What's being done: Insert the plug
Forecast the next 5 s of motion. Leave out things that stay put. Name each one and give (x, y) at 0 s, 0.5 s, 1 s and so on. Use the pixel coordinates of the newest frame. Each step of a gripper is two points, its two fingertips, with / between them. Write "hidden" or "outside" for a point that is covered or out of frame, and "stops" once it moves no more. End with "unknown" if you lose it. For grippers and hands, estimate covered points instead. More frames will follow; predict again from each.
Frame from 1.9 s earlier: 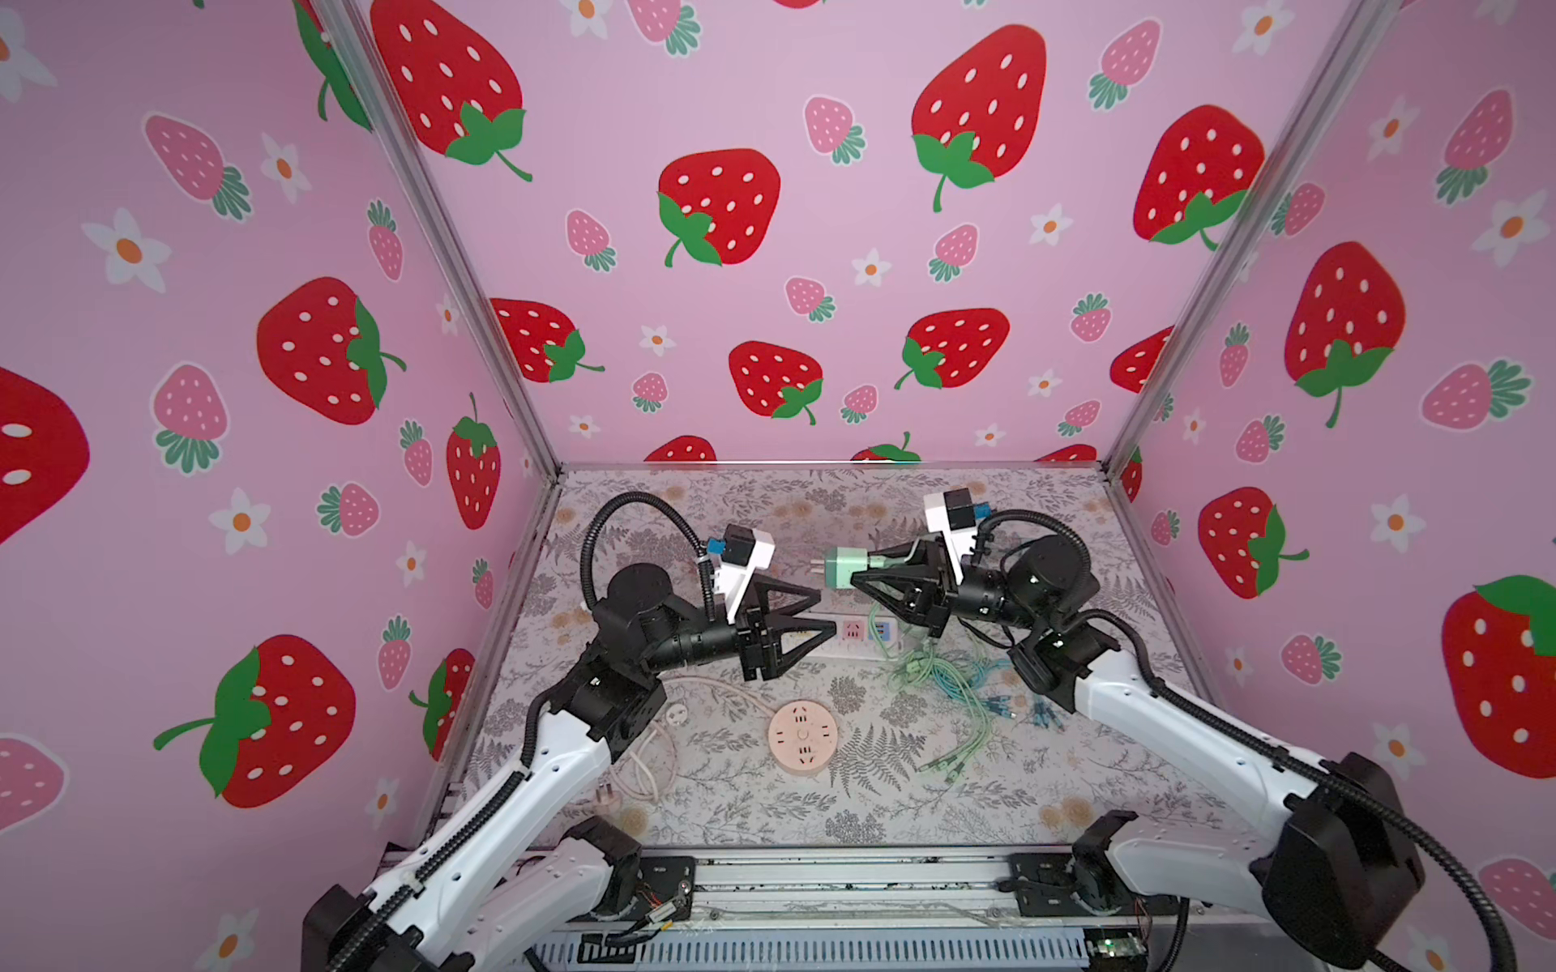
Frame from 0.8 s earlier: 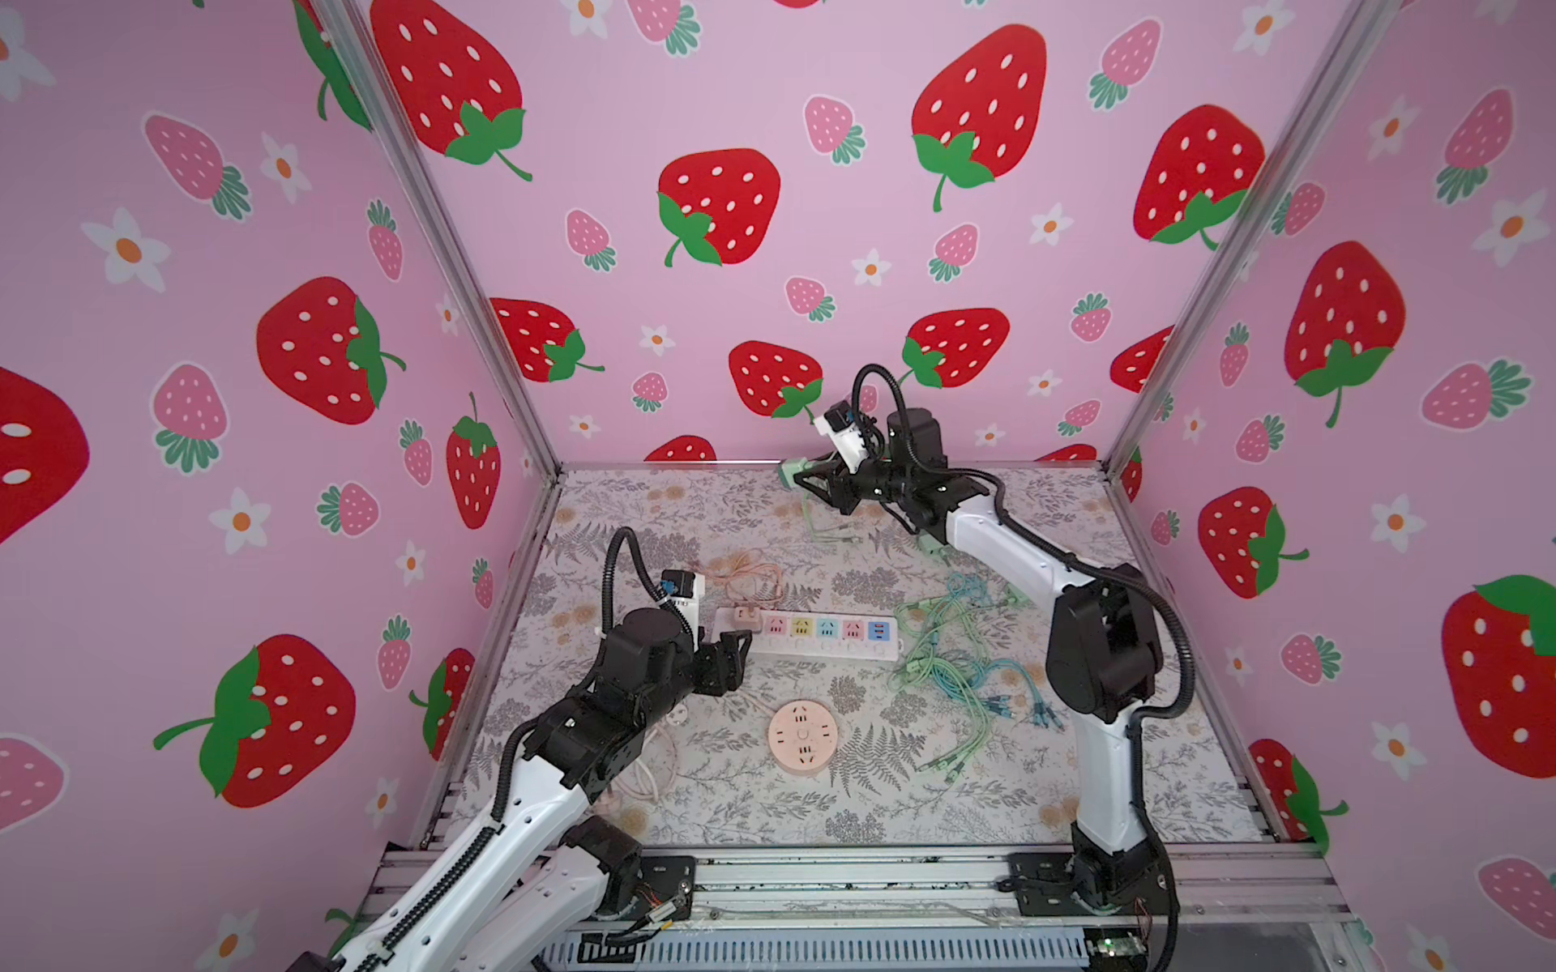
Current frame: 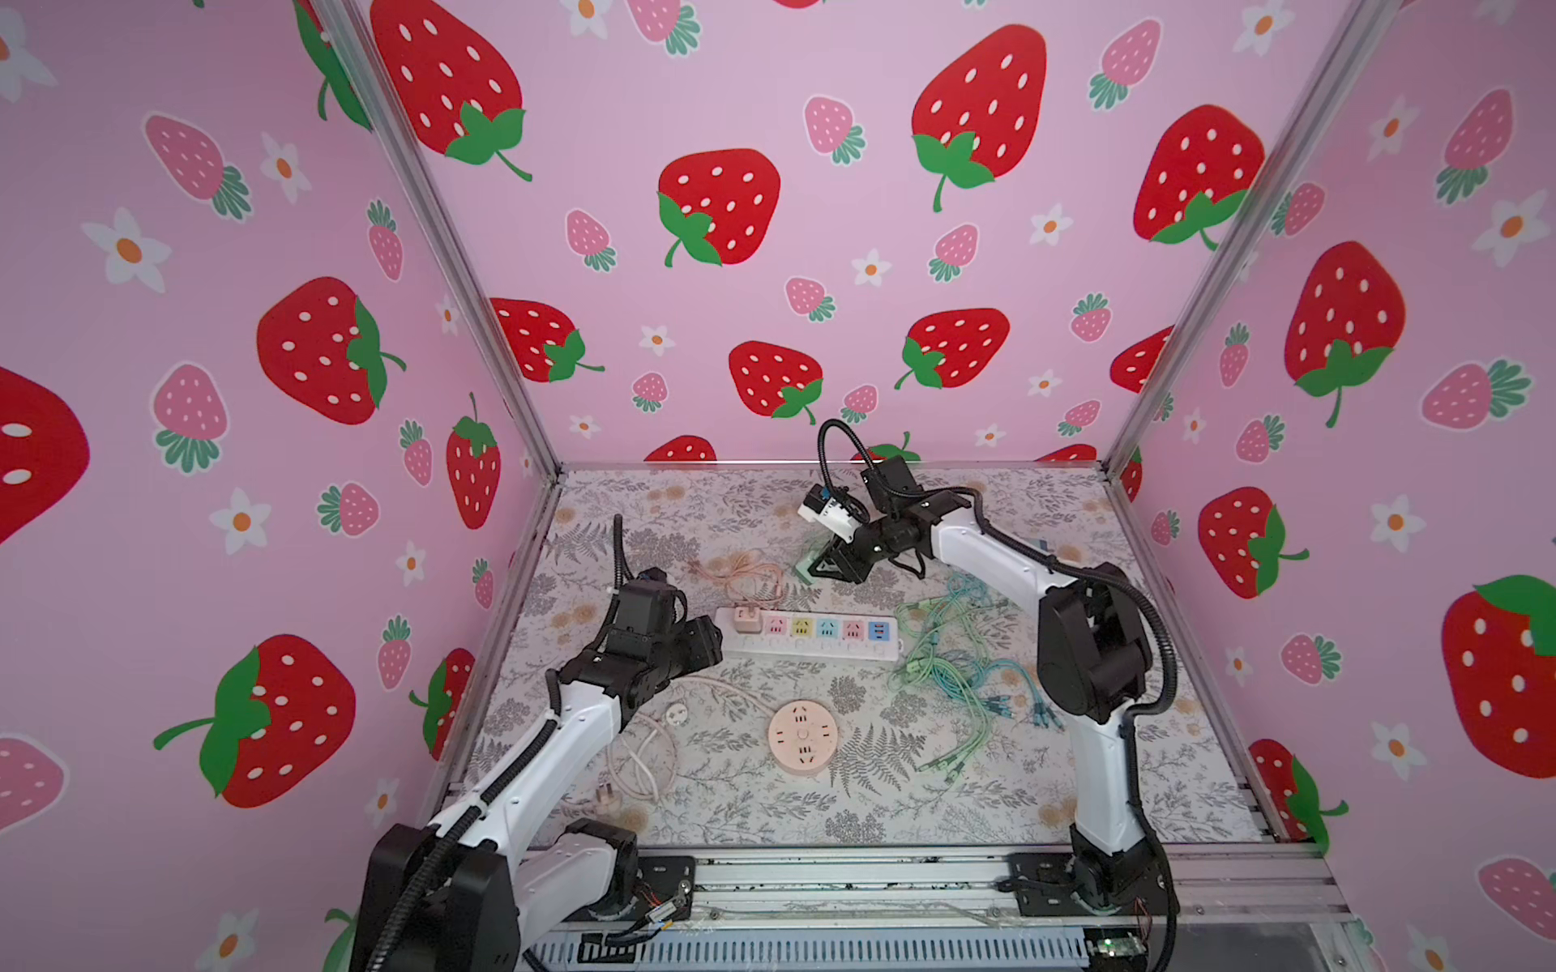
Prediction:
light green plug: (810, 566) (800, 588) (802, 595) (802, 601) (802, 604) stops
robot's right gripper: (809, 572)/(815, 564) (801, 598)/(806, 588) (808, 608)/(813, 597) (804, 614)/(807, 602) stops

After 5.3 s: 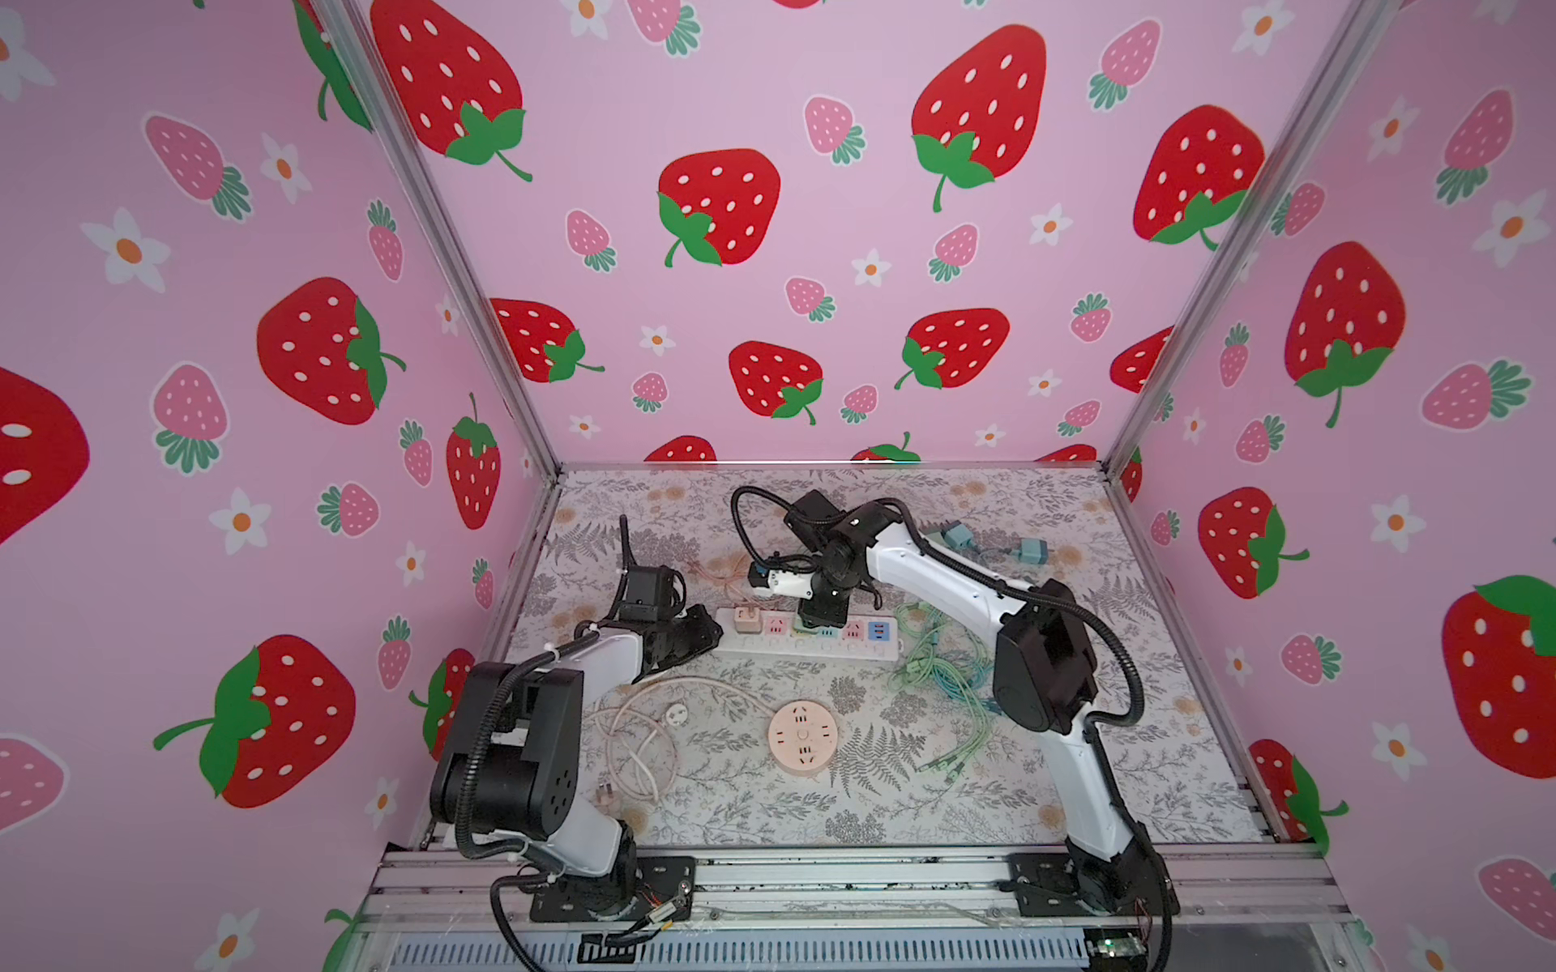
robot's right gripper: (807, 624)/(810, 612) (803, 623)/(806, 611) (803, 624)/(806, 611) (803, 625)/(804, 612) (803, 628)/(804, 615) (801, 627)/(803, 614) (800, 631)/(807, 603) (826, 656)/(834, 624) (842, 656)/(851, 624) (909, 562)/(942, 549) (990, 567)/(1031, 575)

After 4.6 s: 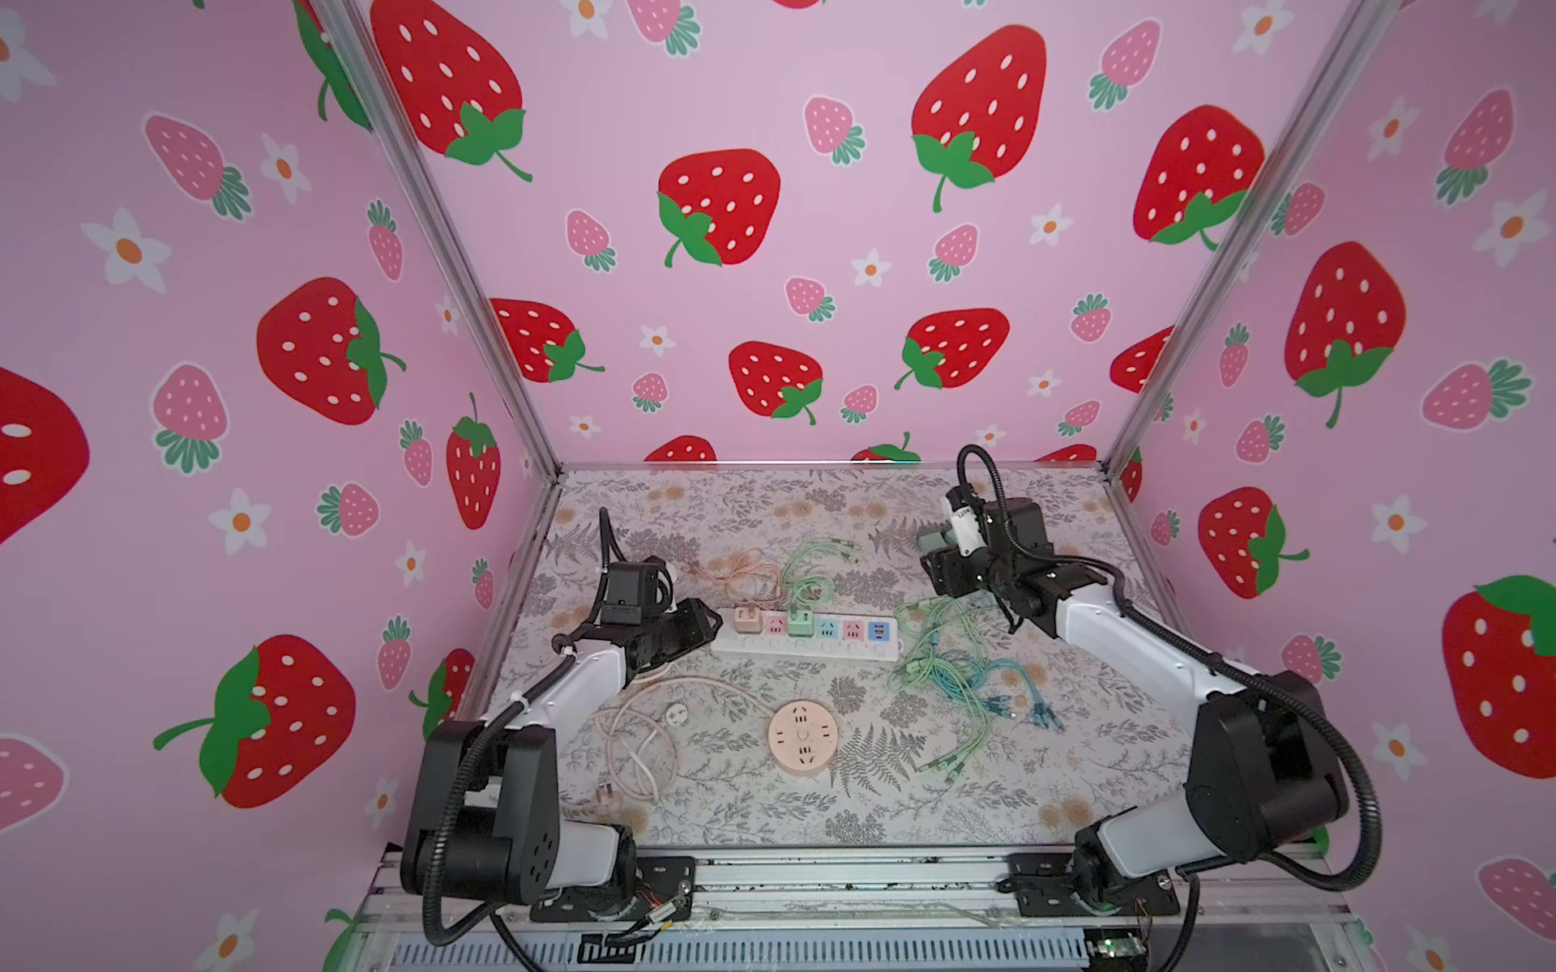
light green plug: hidden hidden hidden hidden hidden hidden (1002, 578) (967, 565) (893, 581) (857, 596) (845, 607)
robot's left gripper: (699, 630)/(720, 620) (692, 626)/(717, 614) (693, 617)/(721, 604) (687, 614)/(717, 602) (683, 616)/(714, 605) (681, 615)/(713, 605) (684, 614)/(715, 604) (701, 607)/(730, 597) (730, 597)/(751, 587) (771, 600)/(788, 597) (807, 610)/(824, 611)
robot's right gripper: (925, 559)/(961, 550) (1001, 569)/(1042, 580) (1012, 583)/(1050, 605) (1017, 582)/(1047, 607) (1013, 579)/(1041, 604) (1014, 580)/(1036, 596) (1006, 581)/(1027, 590) (965, 550)/(985, 549) (876, 583)/(888, 566) (838, 609)/(844, 585) (828, 626)/(832, 599)

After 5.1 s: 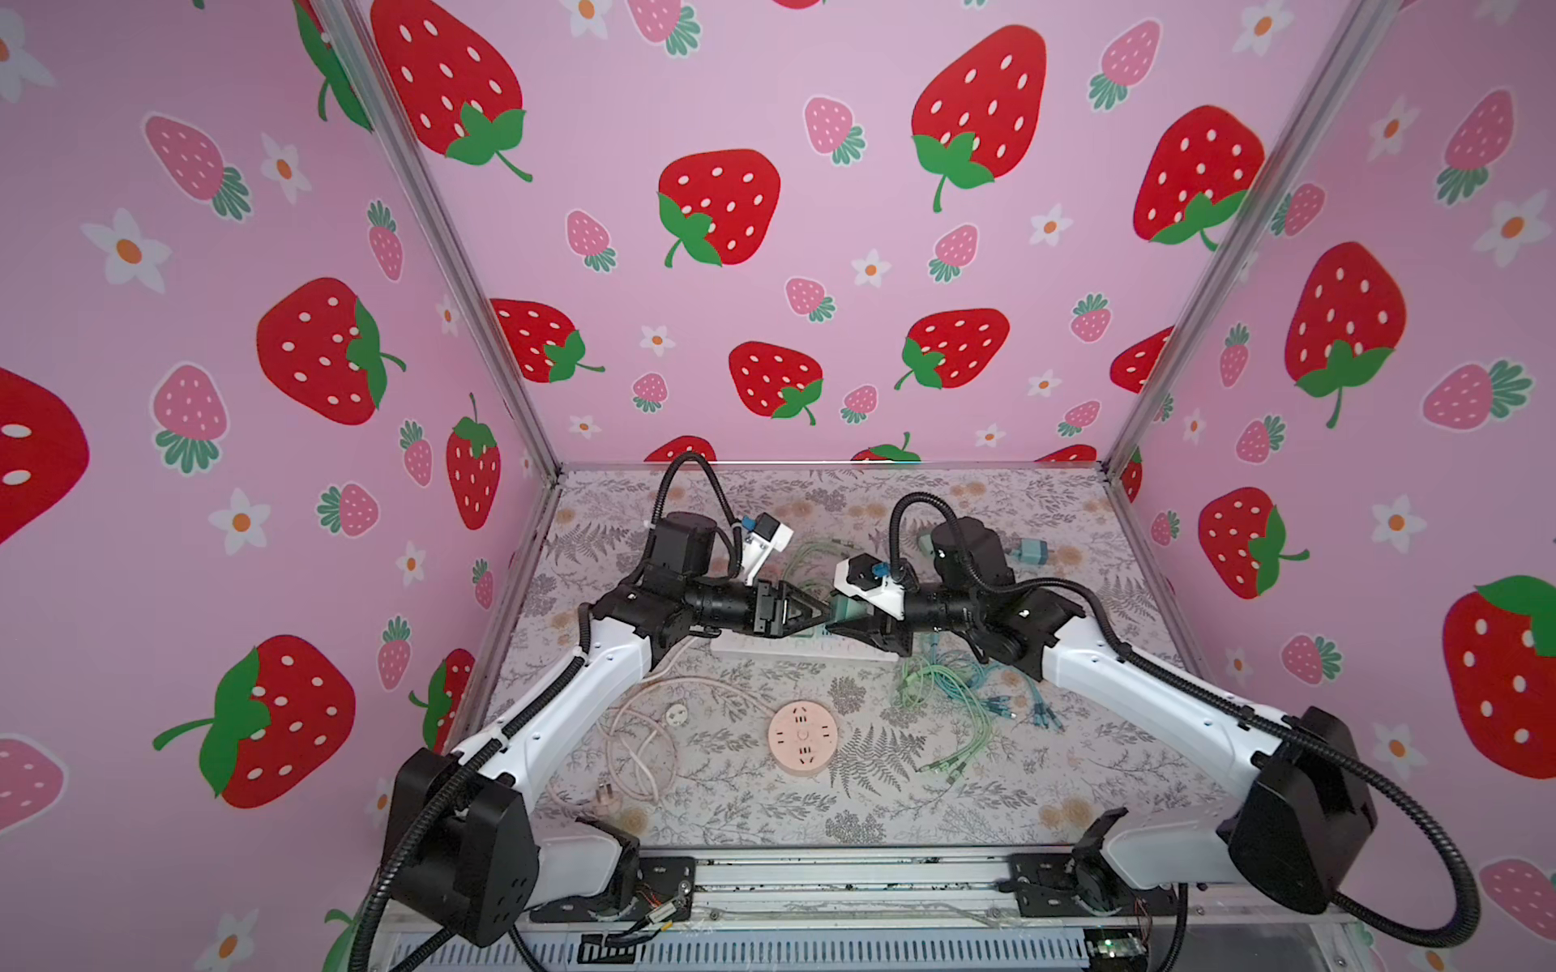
robot's left gripper: (812, 613)/(828, 615) (824, 614)/(837, 615) (831, 611)/(841, 612) (832, 613)/(840, 612) (830, 609)/(838, 609) (820, 581)/(828, 582) (822, 571)/(828, 575) (825, 581)/(829, 589) (829, 586)/(833, 596) stops
robot's right gripper: (827, 627)/(831, 600) (825, 631)/(829, 604) (824, 633)/(828, 605) (824, 629)/(829, 601) (847, 630)/(867, 579) (878, 637)/(899, 600) (882, 641)/(884, 617) (875, 617)/(869, 597) (861, 607)/(855, 592) (850, 604)/(845, 595) (847, 607)/(843, 599)

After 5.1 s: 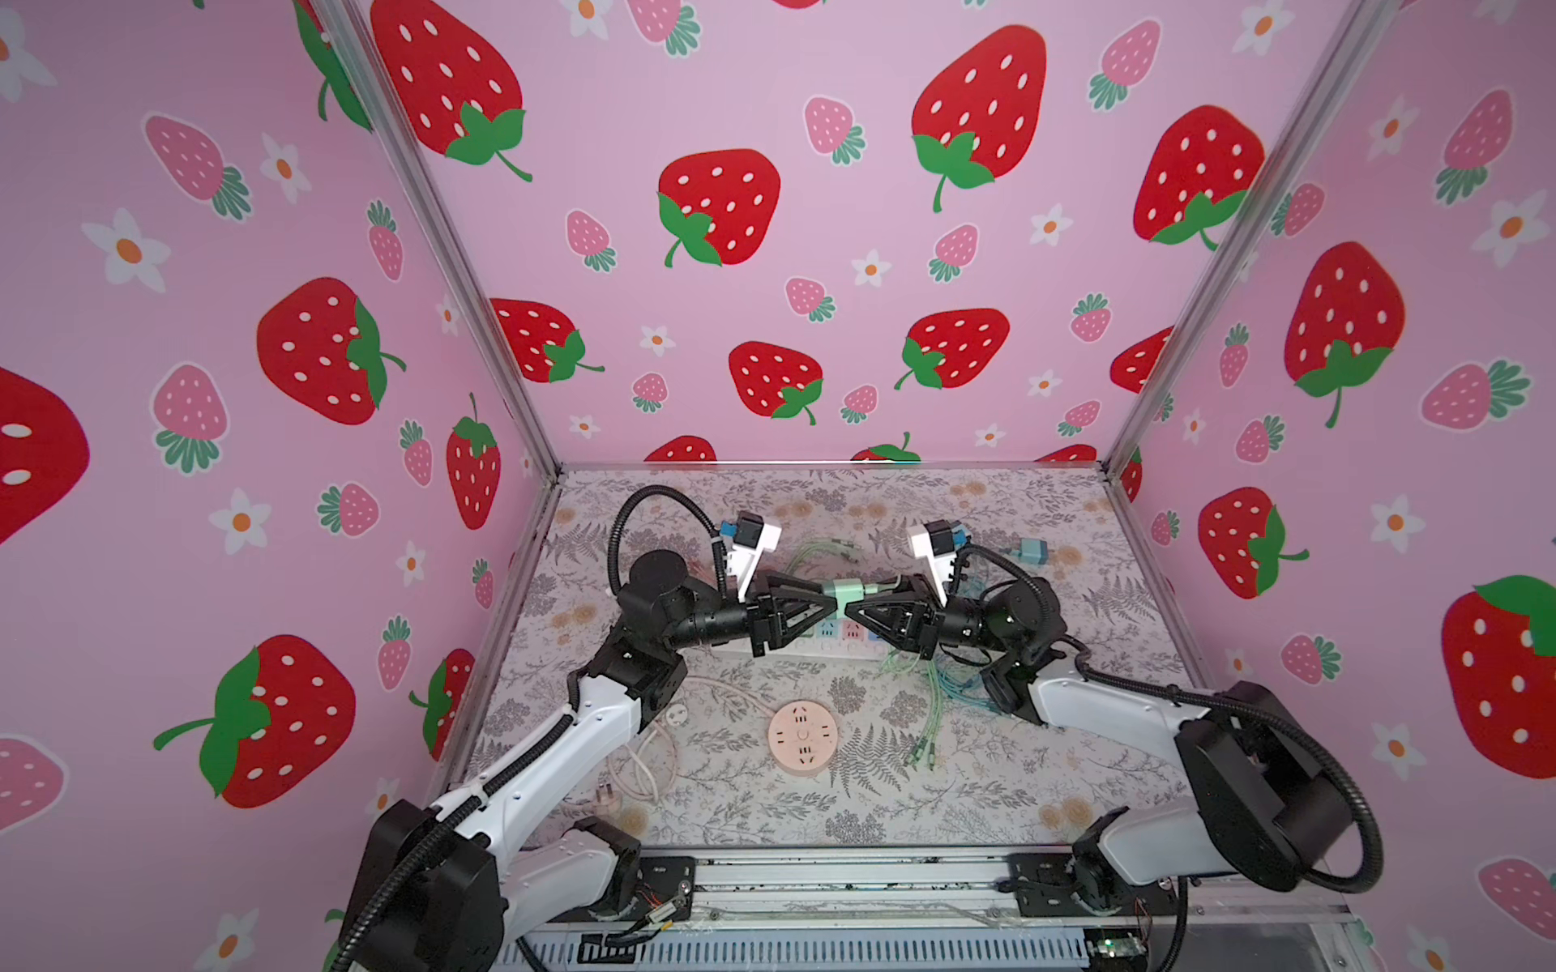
light green plug: (848, 595) (868, 550) (870, 445) (850, 417) (856, 512) (858, 570) (861, 586) (860, 598) (858, 608) stops
robot's left gripper: (826, 594)/(830, 606) (779, 576)/(795, 596) (734, 593)/(762, 597) (718, 606)/(748, 603) (699, 628)/(729, 618) (700, 646)/(720, 638) stops
robot's right gripper: (847, 607)/(844, 599) (873, 569)/(877, 561) (865, 436)/(873, 430) (843, 434)/(851, 429) (845, 541)/(853, 536) (859, 580)/(867, 572) (862, 599)/(866, 588) (860, 610)/(863, 598) (859, 620)/(861, 608) stops

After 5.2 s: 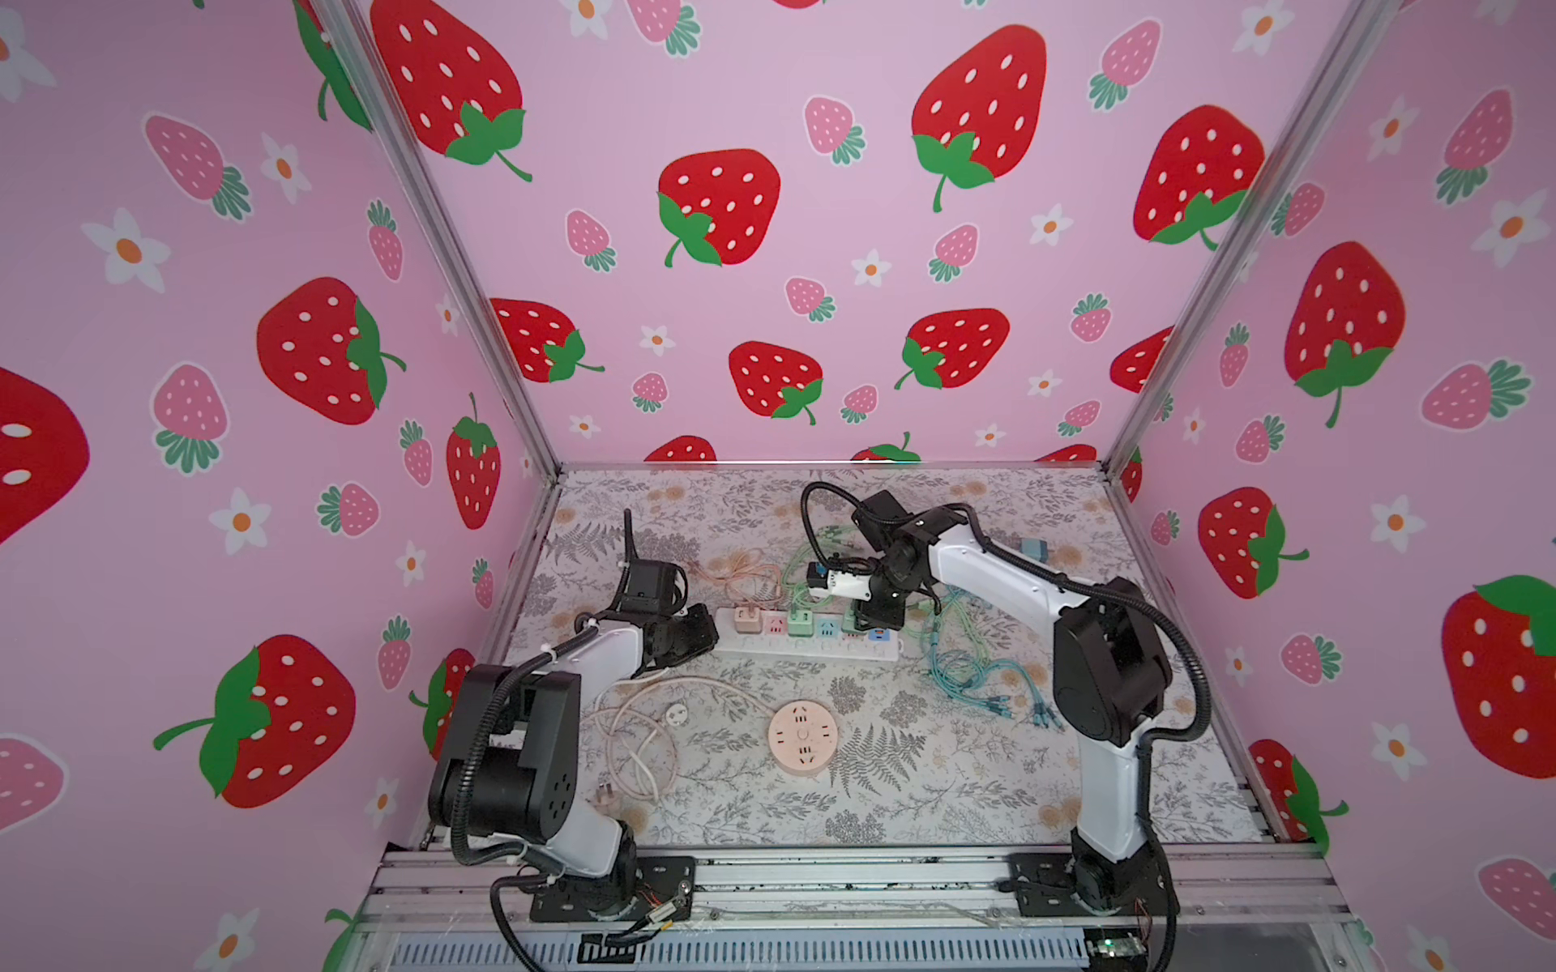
robot's left gripper: (709, 639)/(717, 635) (710, 636)/(718, 632) (710, 635)/(718, 632) (711, 635)/(718, 631) (708, 635)/(715, 631) (701, 630)/(710, 625) (701, 630)/(713, 623) (699, 625)/(713, 617) (693, 617)/(714, 607) stops
robot's right gripper: (857, 628)/(860, 616) (858, 632)/(861, 619) (859, 634)/(862, 621) (859, 635)/(861, 622) (858, 634)/(861, 622) (863, 645)/(872, 618) (870, 675)/(883, 640) (857, 686)/(864, 649) (864, 620)/(882, 581) (945, 531)/(990, 521) (960, 539)/(1003, 533)

